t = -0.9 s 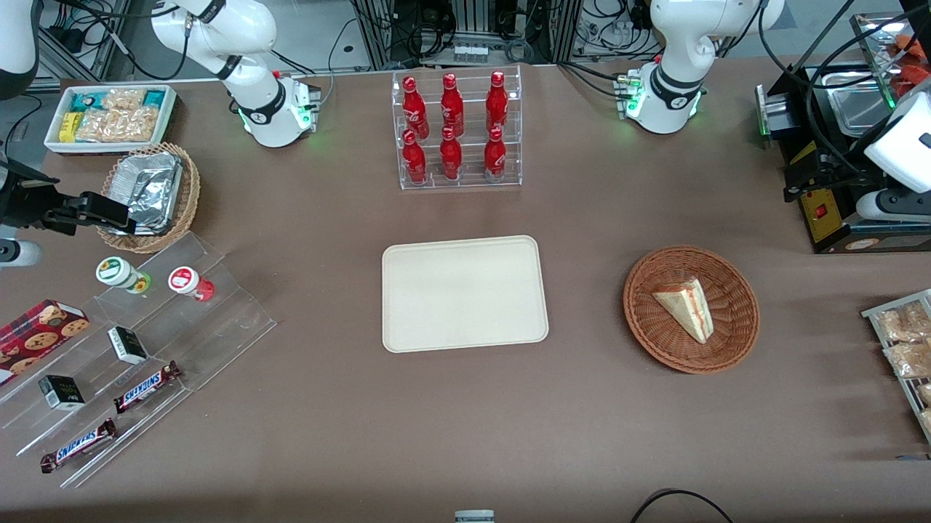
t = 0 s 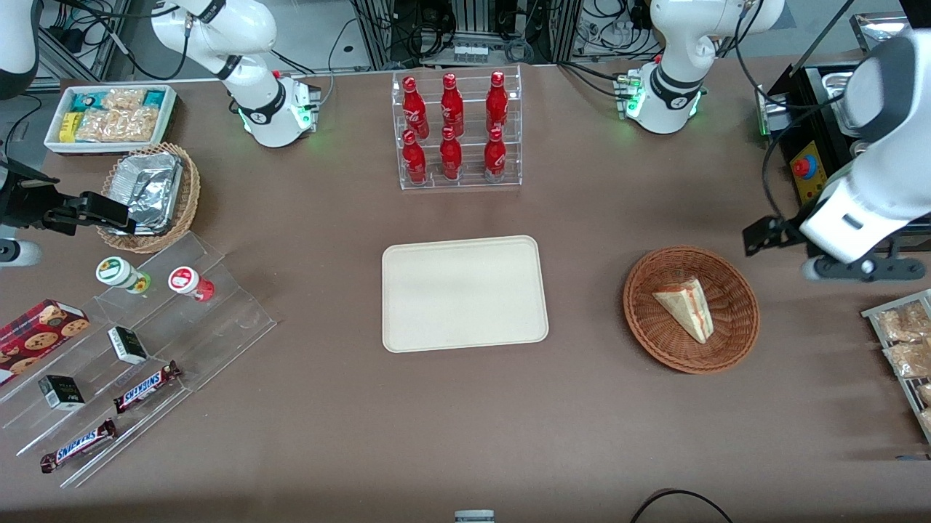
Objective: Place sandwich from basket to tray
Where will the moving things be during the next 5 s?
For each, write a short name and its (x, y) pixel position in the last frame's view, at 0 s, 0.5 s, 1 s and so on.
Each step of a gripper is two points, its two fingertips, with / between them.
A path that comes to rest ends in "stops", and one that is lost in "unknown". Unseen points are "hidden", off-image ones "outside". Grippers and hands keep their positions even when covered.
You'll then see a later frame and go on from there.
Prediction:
triangular sandwich: (687, 308) (687, 308) (687, 308) (687, 308) (687, 308) (687, 308) (687, 307) (680, 301) (600, 285) (520, 278) (474, 279)
gripper: (749, 251)/(806, 251) (705, 289)/(750, 279) (690, 296)/(726, 279) (681, 304)/(715, 285) (676, 303)/(709, 285) (671, 303)/(702, 286) (675, 301)/(687, 295) (680, 286)/(689, 281) (591, 257)/(600, 255) (511, 252)/(520, 251) (466, 255)/(475, 256)

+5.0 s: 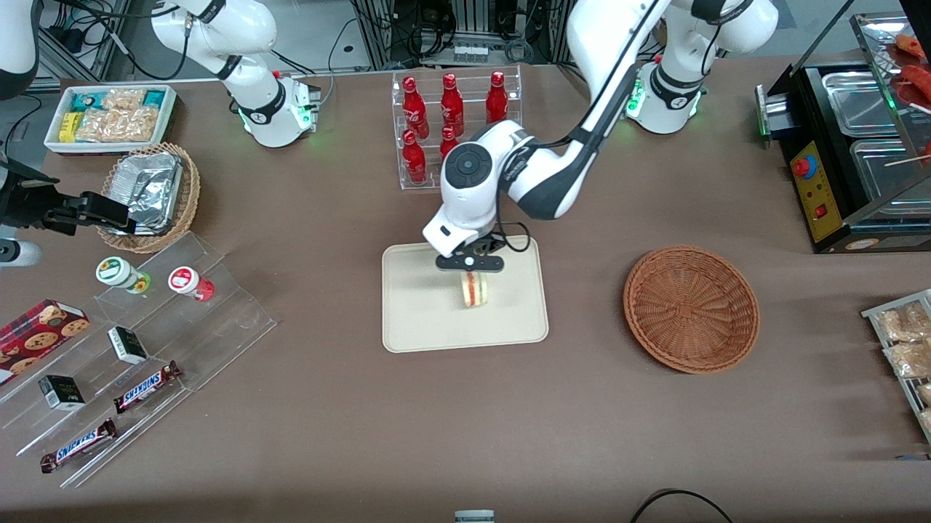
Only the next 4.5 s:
gripper: (469, 255)/(477, 255) (459, 259)/(467, 259) (462, 262)/(470, 262) (452, 264)/(478, 265) (466, 262)/(509, 259) (544, 251)/(593, 245) (634, 223)/(688, 221) (713, 213)/(769, 213) (749, 216)/(806, 215) (751, 219)/(811, 219)

